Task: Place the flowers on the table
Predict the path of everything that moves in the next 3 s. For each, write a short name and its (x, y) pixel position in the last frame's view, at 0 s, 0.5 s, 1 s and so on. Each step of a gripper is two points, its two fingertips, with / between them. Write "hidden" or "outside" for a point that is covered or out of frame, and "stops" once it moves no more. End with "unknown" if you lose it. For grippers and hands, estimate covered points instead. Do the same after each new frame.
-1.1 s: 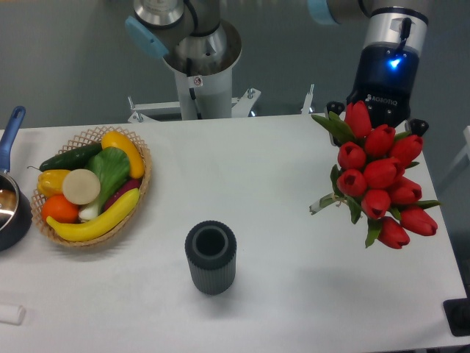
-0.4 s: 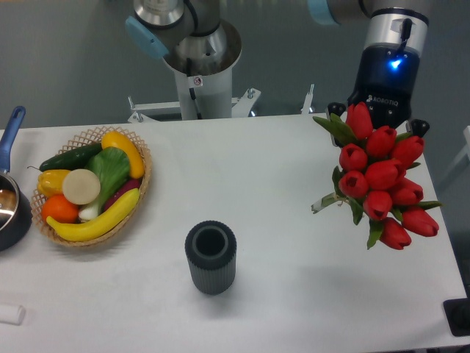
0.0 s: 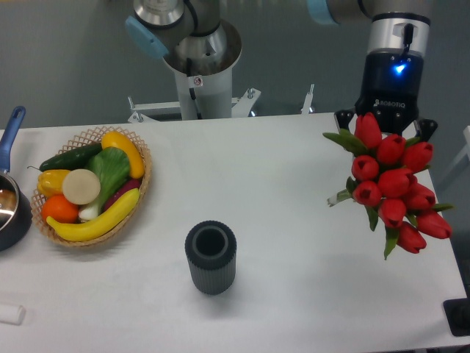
red tulip bouquet: (391, 186) (389, 197) (351, 214) (331, 225) (312, 235) (303, 240) (303, 240)
gripper: (385, 185)/(359, 181) (394, 189)/(369, 188) (366, 199)/(346, 195) (347, 212)/(330, 207) (336, 228)/(320, 221) (351, 231)/(312, 216) (406, 207)/(358, 197)

